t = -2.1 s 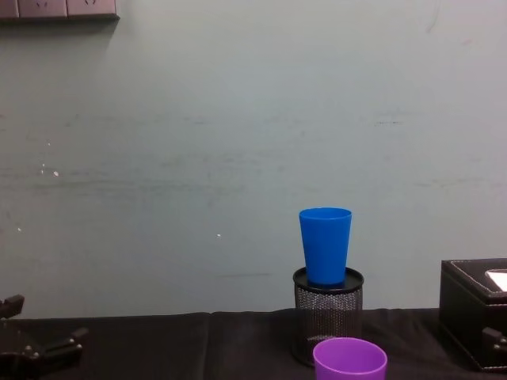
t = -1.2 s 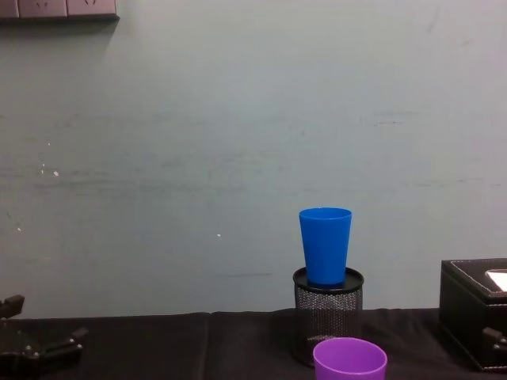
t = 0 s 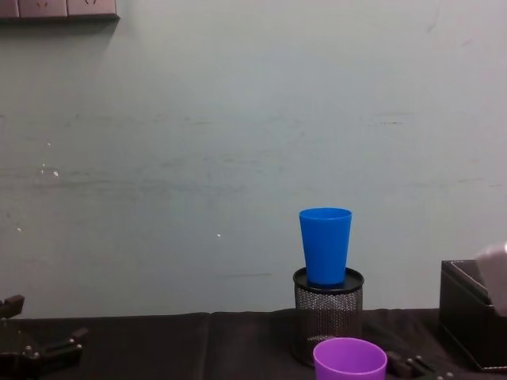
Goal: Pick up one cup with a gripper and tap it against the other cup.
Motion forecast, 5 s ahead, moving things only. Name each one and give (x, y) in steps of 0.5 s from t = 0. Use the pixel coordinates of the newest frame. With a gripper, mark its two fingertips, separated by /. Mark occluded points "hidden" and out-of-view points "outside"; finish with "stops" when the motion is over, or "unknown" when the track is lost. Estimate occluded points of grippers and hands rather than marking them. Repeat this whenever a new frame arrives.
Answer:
purple plastic cup: (350, 372) (352, 369) (358, 356) (380, 305) stops
right gripper: (321, 378)/(390, 359) (317, 373)/(377, 350) (318, 354)/(371, 330) (337, 286)/(391, 270) stops

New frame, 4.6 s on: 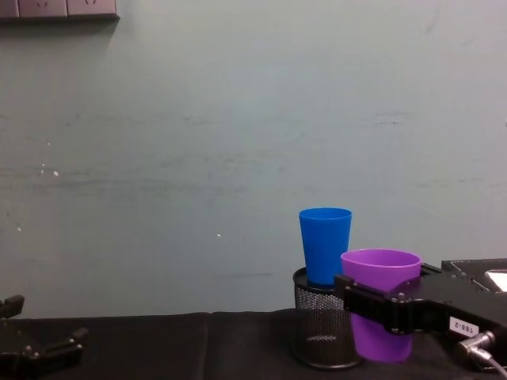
purple plastic cup: (381, 304) (381, 304) (381, 304) (381, 304) (379, 303) (377, 302) (368, 293) (348, 273) (344, 264) stops
right gripper: (338, 284)/(392, 268) (338, 284)/(392, 268) (338, 284)/(392, 268) (338, 284)/(392, 268) (337, 283)/(390, 267) (335, 282)/(388, 267) (328, 275)/(379, 260) (314, 257)/(356, 246) (311, 249)/(352, 239) stops

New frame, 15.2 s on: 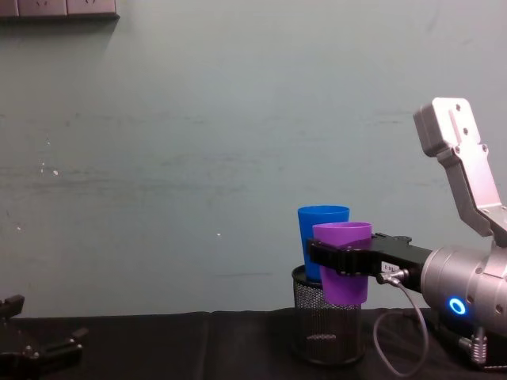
purple plastic cup: (343, 262) (343, 262) (343, 262) (343, 262) (345, 265) (348, 293) (352, 330) (356, 367) (358, 370) (359, 373) (360, 374)
right gripper: (310, 247)/(351, 237) (310, 247)/(351, 237) (310, 247)/(351, 237) (310, 247)/(351, 237) (311, 249)/(353, 239) (310, 275)/(357, 261) (312, 320)/(363, 301) (314, 368)/(370, 344) (322, 340)/(383, 319) (330, 311)/(397, 294) (351, 296)/(421, 280)

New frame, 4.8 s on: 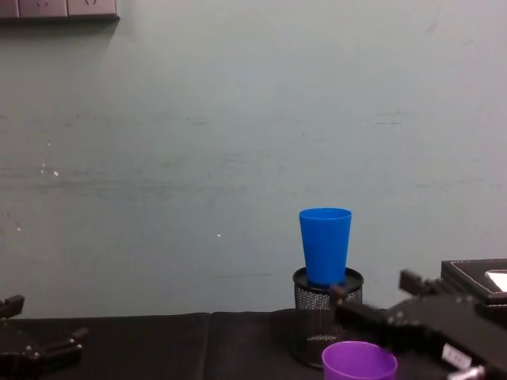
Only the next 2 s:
right gripper: (335, 294)/(405, 279) (376, 297)/(445, 281) (416, 300)/(485, 283) (424, 300)/(492, 283) (424, 299)/(492, 282)

